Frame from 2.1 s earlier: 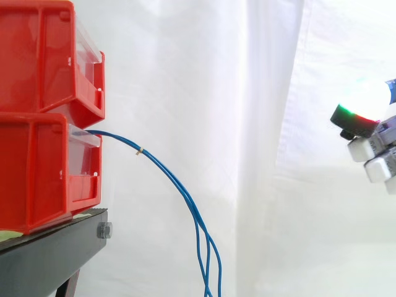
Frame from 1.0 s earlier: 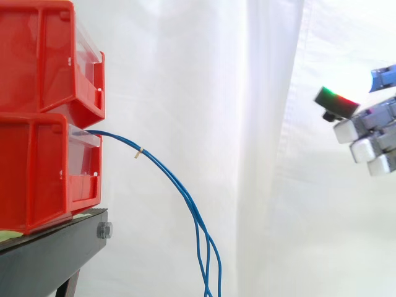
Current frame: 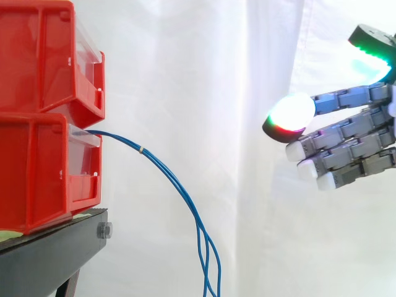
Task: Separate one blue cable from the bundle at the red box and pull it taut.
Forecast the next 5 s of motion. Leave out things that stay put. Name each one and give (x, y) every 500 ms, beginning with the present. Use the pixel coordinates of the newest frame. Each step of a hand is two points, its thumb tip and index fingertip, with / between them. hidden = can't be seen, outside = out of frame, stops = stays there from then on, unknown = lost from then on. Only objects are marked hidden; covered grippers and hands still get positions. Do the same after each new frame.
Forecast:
single blue cable: (179, 186) (179, 186) (179, 186) (179, 186) (179, 186) (179, 186) (179, 186) (179, 186) (180, 185) (184, 182) (189, 179)
blue cable bundle with yellow tie: (181, 189) (181, 189) (181, 189) (181, 189) (181, 189) (181, 189) (181, 189) (181, 189) (181, 188) (185, 185) (190, 182)
five-fingered robot hand: (354, 68)/(283, 112) (320, 94)/(259, 135) (270, 117)/(215, 159) (222, 147)/(165, 193) (179, 179)/(117, 230) (186, 165)/(131, 215) (195, 163)/(141, 208) (194, 160)/(144, 200) (192, 155)/(145, 189) (188, 145)/(142, 177) (183, 153)/(143, 172)

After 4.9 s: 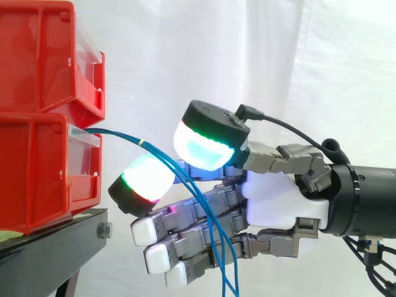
single blue cable: (187, 180) (192, 177) (194, 176) (194, 174) (200, 171) (197, 167) (198, 166) (209, 155) (214, 154) (218, 152) (215, 153)
blue cable bundle with yellow tie: (189, 183) (195, 180) (196, 178) (197, 177) (203, 175) (203, 171) (205, 171) (215, 161) (220, 160) (224, 158) (220, 159)
five-fingered robot hand: (184, 152)/(143, 174) (183, 151)/(143, 167) (186, 150)/(147, 167) (186, 155)/(154, 166) (190, 152)/(161, 164) (191, 152)/(167, 161) (194, 153)/(171, 161) (202, 135)/(178, 147) (209, 138)/(181, 147) (204, 129)/(180, 147) (202, 136)/(181, 147)

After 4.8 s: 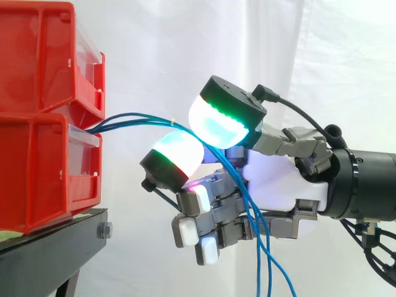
single blue cable: (215, 152) (214, 154) (215, 155) (222, 155) (220, 155) (231, 152) (229, 151) (227, 150) (226, 151) (221, 152) (218, 156)
blue cable bundle with yellow tie: (220, 158) (219, 161) (219, 162) (223, 161) (223, 161) (223, 169) (220, 168) (217, 166) (215, 168) (212, 170) (209, 171)
five-fingered robot hand: (197, 128)/(180, 147) (208, 147)/(182, 149) (215, 155)/(183, 150) (204, 119)/(182, 151) (200, 132)/(185, 152) (213, 150)/(195, 152) (201, 128)/(191, 150) (189, 105)/(187, 148) (194, 117)/(186, 148) (196, 124)/(186, 148) (198, 132)/(186, 153)

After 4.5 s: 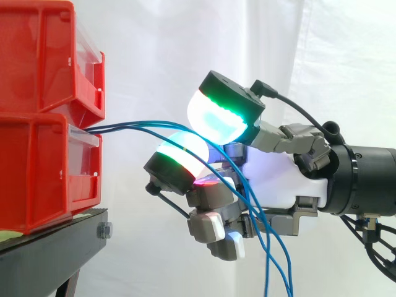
single blue cable: (221, 152) (218, 156) (215, 160) (212, 164) (212, 163) (213, 163) (212, 163) (210, 161) (206, 165) (196, 172) (187, 179)
blue cable bundle with yellow tie: (212, 170) (209, 171) (206, 173) (202, 174) (202, 175) (202, 176) (201, 178) (197, 181) (190, 188) (181, 191) (173, 193)
five-fingered robot hand: (196, 124)/(186, 148) (198, 132)/(186, 153) (199, 139)/(187, 158) (201, 146)/(188, 163) (197, 138)/(188, 164) (193, 130)/(189, 165) (193, 136)/(189, 166) (190, 130)/(192, 169) (191, 150)/(190, 176) (191, 137)/(176, 181) (191, 118)/(157, 185)

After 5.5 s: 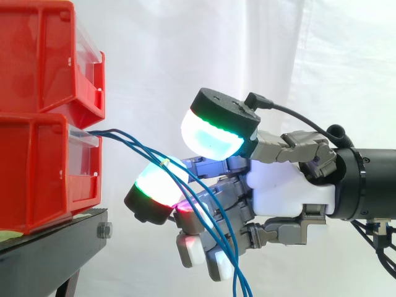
single blue cable: (194, 176) (202, 173) (205, 165) (208, 157) (211, 149) (217, 143) (217, 140) (217, 138) (217, 141) (218, 147) (219, 147)
blue cable bundle with yellow tie: (183, 187) (190, 183) (186, 187) (182, 192) (178, 195) (181, 194) stops
five-fingered robot hand: (191, 142)/(159, 174) (197, 153)/(166, 171) (203, 150)/(176, 166) (209, 147)/(185, 160) (213, 142)/(192, 155) (218, 114)/(195, 150) (217, 124)/(197, 148) (217, 132)/(199, 147) (216, 135)/(200, 150) (218, 141)/(202, 156) (214, 137)/(204, 156)

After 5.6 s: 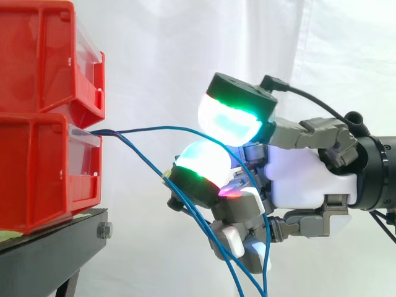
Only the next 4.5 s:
single blue cable: (221, 144) (222, 144) (220, 142) (220, 144) (223, 152) (235, 156) (256, 153) (268, 152) (269, 155) (272, 154)
blue cable bundle with yellow tie: (182, 196) (183, 197) (181, 197) (181, 197) (182, 196) (190, 196) (165, 196) (125, 199) stops
five-fingered robot hand: (209, 128)/(205, 155) (205, 129)/(207, 155) (207, 118)/(207, 154) (212, 132)/(208, 156) (220, 143)/(215, 165) (238, 150)/(232, 170) (279, 153)/(272, 172) (304, 154)/(297, 174) (309, 158)/(303, 178) (312, 158)/(307, 177)

